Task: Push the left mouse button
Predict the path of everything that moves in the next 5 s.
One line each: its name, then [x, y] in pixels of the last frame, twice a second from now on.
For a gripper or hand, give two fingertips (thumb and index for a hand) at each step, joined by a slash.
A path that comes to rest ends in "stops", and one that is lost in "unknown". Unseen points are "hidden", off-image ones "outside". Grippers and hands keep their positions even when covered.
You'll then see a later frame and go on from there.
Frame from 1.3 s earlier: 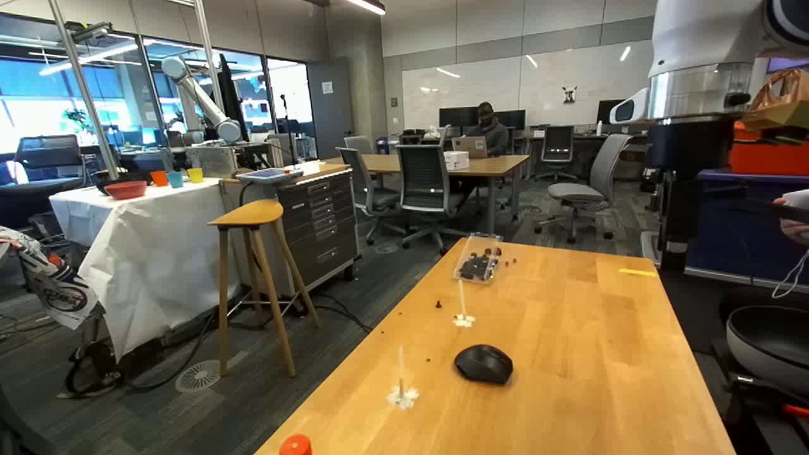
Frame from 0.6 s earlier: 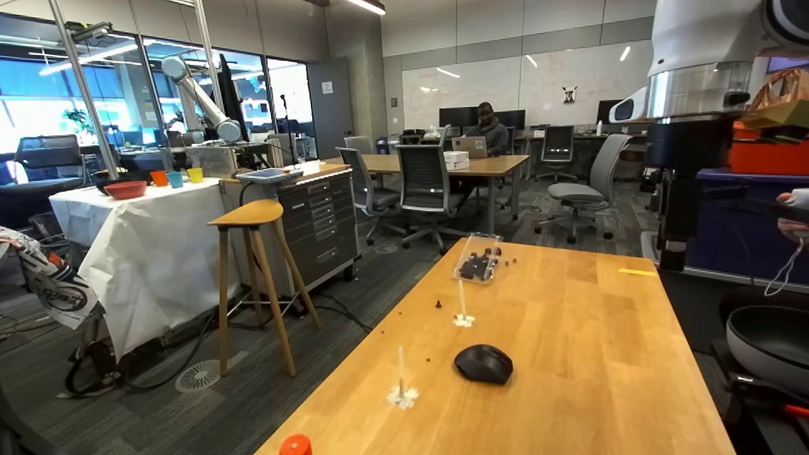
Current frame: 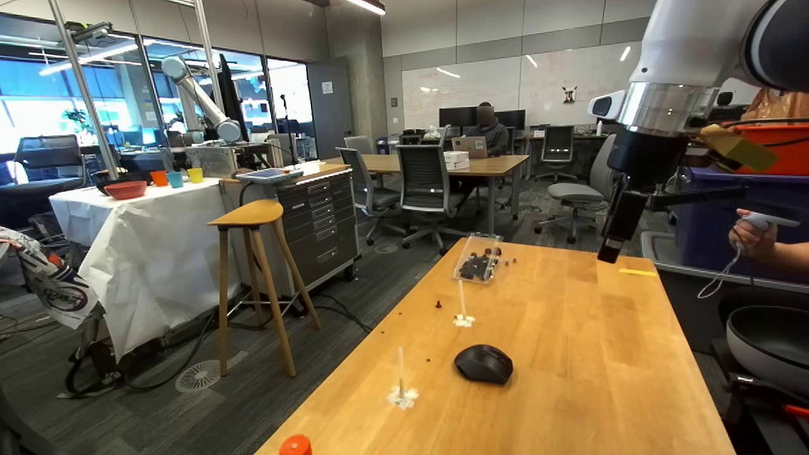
white VR controller: [762, 226] [738, 248] [726, 268] [726, 280] [729, 282] [734, 274] [746, 246] [759, 219] [763, 195] [746, 180] [736, 173]
human hand: [740, 212]/[736, 226] [713, 238]/[709, 252] [703, 258]/[698, 271] [705, 271]/[697, 284] [708, 274]/[700, 287] [713, 267]/[706, 279] [726, 240]/[720, 254] [742, 218]/[737, 234] [747, 197]/[740, 213] [721, 178]/[719, 193] [709, 172]/[712, 186]
gripper: [611, 237]/[609, 260] [565, 270]/[561, 281] [535, 304]/[535, 304] [512, 327]/[511, 327] [499, 355]/[499, 355] [497, 353]/[497, 353] [494, 352]/[494, 352] [501, 362]/[501, 362] [529, 352]/[529, 352] [548, 282]/[548, 282] [531, 239]/[531, 240]

